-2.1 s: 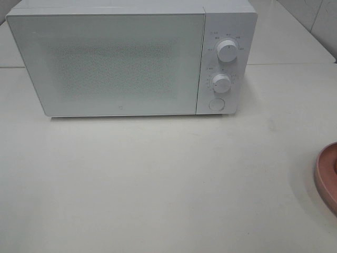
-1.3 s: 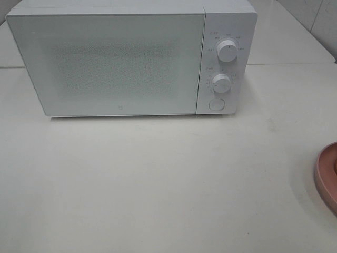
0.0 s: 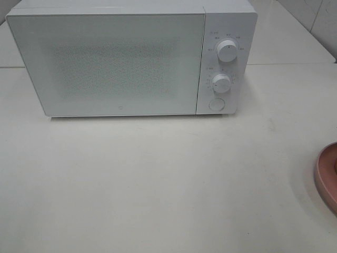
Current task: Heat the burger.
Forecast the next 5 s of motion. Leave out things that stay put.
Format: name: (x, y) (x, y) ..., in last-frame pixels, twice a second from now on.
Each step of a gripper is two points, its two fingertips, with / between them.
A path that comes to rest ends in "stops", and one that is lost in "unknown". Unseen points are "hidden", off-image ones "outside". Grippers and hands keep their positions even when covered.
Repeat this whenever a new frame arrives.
black robot gripper: outside outside outside outside (293, 96)/(297, 96) (267, 97)/(271, 97) (240, 98)/(244, 98) (223, 97)/(227, 97) (222, 93)/(226, 93) (221, 97)/(225, 99) (222, 100)/(225, 103)

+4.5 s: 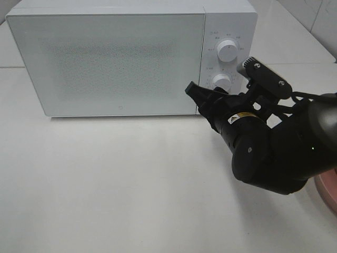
white microwave door: (113, 65) (113, 65) (113, 65) (113, 65) (113, 65) (113, 66) (112, 67) (112, 69) (103, 83) (75, 112) (49, 128)
black robot gripper: (221, 97)/(225, 99) (222, 100)/(225, 103) (224, 104)/(225, 106) (225, 107)/(225, 110) (221, 105)/(221, 108) (217, 103)/(218, 106) (217, 103)/(217, 106) (216, 102)/(217, 106) (216, 102)/(216, 105) (217, 101)/(217, 104) (217, 99)/(218, 103)

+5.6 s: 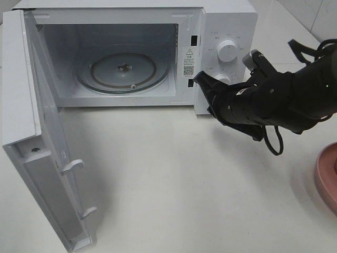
black robot gripper: (217, 102)/(220, 105) (221, 130)/(228, 129) (226, 158)/(236, 154) (252, 169)/(275, 160) (280, 185)/(301, 173) (307, 196)/(327, 184) (308, 207)/(327, 198) (303, 215)/(321, 206) (305, 216)/(321, 207) (313, 212)/(327, 204) (320, 209)/(330, 203)

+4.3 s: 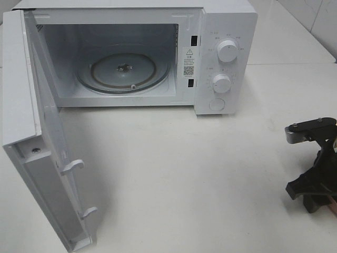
pink plate: (331, 178) (331, 178) (332, 178) (333, 178) hidden (332, 161) (320, 153) (298, 158) (275, 162) (248, 160) (220, 153)
burger: hidden hidden hidden hidden hidden hidden (323, 119) (289, 129) (255, 139) (222, 140) (193, 136)
black robot gripper: (311, 212)/(325, 204) (318, 210)/(329, 203) (325, 208)/(332, 203) (330, 204)/(335, 200) (332, 192)/(336, 189) (331, 188)/(335, 183) (322, 187)/(325, 181) (310, 196)/(311, 190) (297, 206)/(297, 199) (272, 202)/(271, 195) (247, 193)/(245, 186)

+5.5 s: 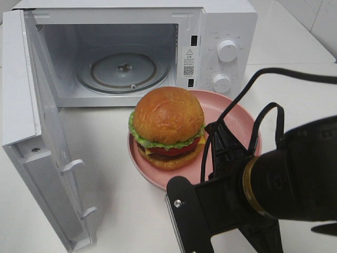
pink plate: (194, 142) (187, 136) (175, 120) (166, 113) (158, 106) (149, 99) (139, 91) (128, 82) (124, 77) (121, 72) (119, 70)
burger: (167, 128) (162, 124) (152, 105) (145, 99) (137, 93) (129, 86) (121, 78) (112, 69) (107, 63) (103, 57) (101, 55)
black robot gripper: (227, 178)/(225, 171) (223, 162)/(221, 156) (213, 143)/(210, 138) (201, 134)/(199, 129) (189, 126)/(187, 120) (177, 116)/(175, 111) (164, 107)/(163, 102) (152, 97)/(150, 93) (145, 92)/(143, 87) (139, 87)/(138, 83) (136, 85)/(135, 80)

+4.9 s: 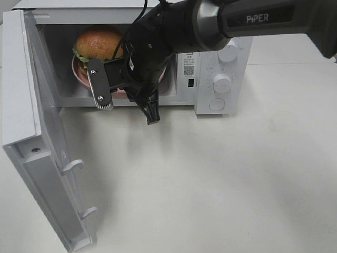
black robot gripper: (136, 85)/(135, 81) (136, 84)/(135, 80) (137, 83)/(136, 79) (137, 83)/(136, 78) (136, 84)/(135, 80) (134, 89)/(133, 75) (136, 93)/(133, 68) (150, 100)/(146, 67) (170, 111)/(168, 69) (190, 122)/(189, 71) (225, 134)/(235, 75)

